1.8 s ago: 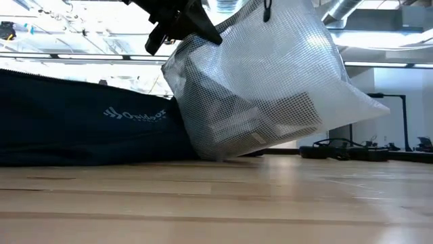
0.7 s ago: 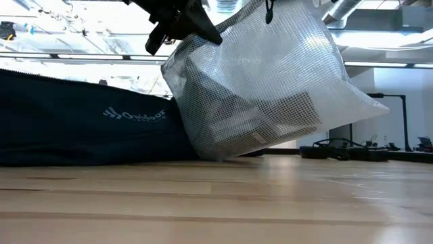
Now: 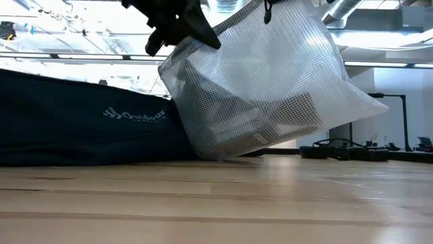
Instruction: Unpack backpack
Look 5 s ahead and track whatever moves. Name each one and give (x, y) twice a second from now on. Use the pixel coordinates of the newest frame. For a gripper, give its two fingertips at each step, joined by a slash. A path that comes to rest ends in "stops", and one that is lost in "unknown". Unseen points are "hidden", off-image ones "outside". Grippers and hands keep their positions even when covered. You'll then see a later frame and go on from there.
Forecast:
white mesh zipper pouch: (264, 79) (260, 78) (259, 77) (258, 77) (257, 77) (257, 77) (258, 77) (259, 67) (268, 57) (287, 49) (299, 48)
gray desktop calculator: (220, 111) (217, 111) (216, 110) (216, 110) (216, 110) (216, 110) (216, 110) (215, 109) (222, 99) (241, 76) (254, 66)
silver foil packet: (283, 119) (282, 118) (281, 118) (281, 117) (280, 117) (280, 117) (280, 117) (288, 107) (306, 89) (335, 65) (357, 58)
robot's left gripper: (217, 49)/(219, 47) outside outside (256, 19)/outside (245, 27)/(255, 10) (258, 12)/outside (265, 8)/(268, 1) outside outside (204, 5)/(204, 5) (182, 37)/(182, 37)
robot's right gripper: outside (265, 1)/(265, 1) (258, 9)/(258, 9) outside outside outside outside outside outside outside outside

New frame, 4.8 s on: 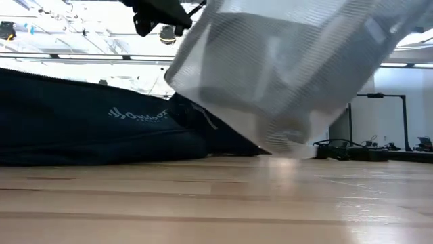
white mesh zipper pouch: (298, 44) (302, 53) (306, 60) (305, 63) (304, 65) (303, 68) (302, 72) (296, 70) (288, 66) (299, 61) (302, 67)
gray desktop calculator: (252, 62) (256, 71) (258, 79) (257, 80) (255, 82) (255, 84) (257, 87) (252, 88) (244, 86) (250, 88) (255, 86)
silver foil packet: (352, 51) (365, 69) (375, 84) (372, 92) (370, 99) (368, 106) (369, 112) (356, 107) (334, 96) (335, 80) (330, 74)
robot's left gripper: (192, 24)/(192, 24) (166, 51)/(166, 51) (154, 62)/(154, 62) (163, 64)/(163, 63) (155, 73)/(158, 64) (169, 49)/(173, 36) (237, 13)/outside (244, 37)/(247, 12) (225, 66)/(225, 48) (221, 79)/(227, 70) (224, 76)/(225, 76)

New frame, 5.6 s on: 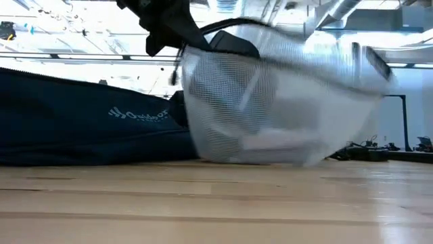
white mesh zipper pouch: (276, 96) (272, 102) (271, 103) (270, 103) (271, 102) (272, 101) (272, 103) (273, 101) (272, 102) (270, 104) (266, 104)
gray desktop calculator: (232, 88) (269, 142) (280, 143) (291, 143) (296, 144) (300, 144) (301, 145) (301, 145) (301, 145) (298, 144) (287, 142)
silver foil packet: (355, 71) (321, 138) (330, 131) (340, 126) (350, 127) (356, 131) (356, 131) (356, 131) (355, 130) (349, 126) (330, 116)
robot's left gripper: (208, 54)/(208, 53) (211, 46)/(211, 46) (207, 50)/(207, 50) (211, 46)/(211, 46) (212, 45)/(212, 45) (211, 43)/(211, 43) (211, 42)/(211, 42) (211, 41)/(211, 41) (211, 41)/(211, 41) (209, 45)/(209, 45) (206, 49)/(206, 49)
robot's right gripper: outside outside outside outside outside/(289, 4) (273, 25)/(271, 40) (304, 45)/(301, 52) (301, 32)/(298, 40) (293, 76)/(293, 77) (298, 77)/(297, 77) (297, 73)/(297, 73)

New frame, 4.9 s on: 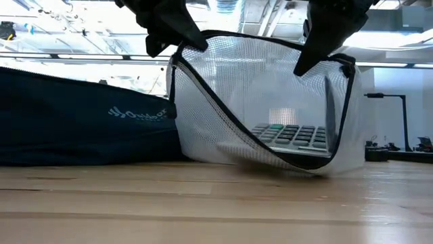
white mesh zipper pouch: (267, 104) (266, 103) (268, 105) (269, 108) (271, 113) (281, 116) (303, 115) (325, 114) (334, 114) (342, 111) (343, 112)
gray desktop calculator: (288, 142) (285, 142) (284, 141) (282, 140) (283, 141) (309, 144) (311, 145) stops
silver foil packet: (331, 115) (328, 116) (327, 122) (325, 127) (316, 127) (345, 135) (353, 140) (361, 146) (370, 150) stops
robot's left gripper: (206, 49)/(206, 49) (204, 53)/(207, 46) (184, 70)/(189, 60) (179, 15)/(182, 3) outside (196, 12)/outside (177, 14)/(180, 1) (171, 24)/(174, 14) (174, 26)/(178, 15) (176, 34)/(180, 24) (179, 32)/(183, 21)
robot's right gripper: (297, 73)/(297, 73) (297, 73)/(297, 73) (298, 74)/(298, 74) (302, 78)/(302, 78) (285, 83)/(285, 83) (300, 83)/(300, 83) (309, 43)/(309, 43) (325, 58)/(325, 58) (346, 66)/(346, 66) (364, 63)/(366, 66) outside

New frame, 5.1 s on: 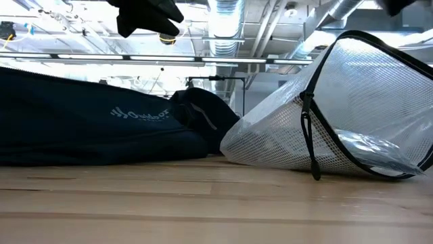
white mesh zipper pouch: (344, 113) (344, 113) (344, 113) (341, 113) (327, 110) (320, 104) (323, 106) stops
gray desktop calculator: (314, 146) (314, 146) (314, 146) (311, 146) (296, 145) (289, 144) stops
silver foil packet: (373, 151) (373, 151) (372, 150) (362, 148) (334, 118) (332, 78) hidden hidden hidden hidden hidden
robot's left gripper: (179, 32)/(183, 21) (178, 32)/(181, 20) (173, 38)/(175, 28) (169, 42)/(170, 33) (168, 43)/(168, 34) (168, 43)/(169, 34) (168, 42)/(169, 33) (172, 35)/(174, 24) (160, 24)/(159, 9) (151, 25)/(148, 10) (156, 28)/(155, 14)
robot's right gripper: outside outside (384, 147)/(408, 152) (349, 151)/(373, 155) (316, 128)/(316, 128) outside outside outside outside outside outside

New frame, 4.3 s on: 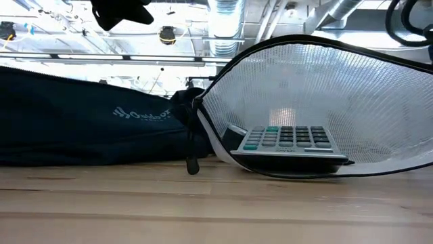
white mesh zipper pouch: (323, 106) (323, 107) (323, 108) (323, 108) (324, 108) (324, 110) (325, 112) (327, 113) (324, 117) (321, 122) (320, 122)
gray desktop calculator: (290, 144) (290, 144) (290, 144) (290, 144) (290, 144) (295, 145) (301, 145) (311, 145) (304, 145) (298, 144) (298, 146)
robot's left gripper: (153, 21)/(151, 5) (151, 25)/(149, 10) (160, 31)/(162, 18) (163, 38)/(169, 23) (158, 42)/(158, 30) (125, 66)/(119, 62) (136, 59)/(131, 55) (151, 56)/(150, 51) stops
robot's right gripper: outside outside outside outside outside (355, 148)/(377, 162) (366, 134)/(380, 141) (353, 146)/(381, 154) (356, 153)/(393, 175) (327, 146)/(356, 170) (319, 144)/(346, 167)

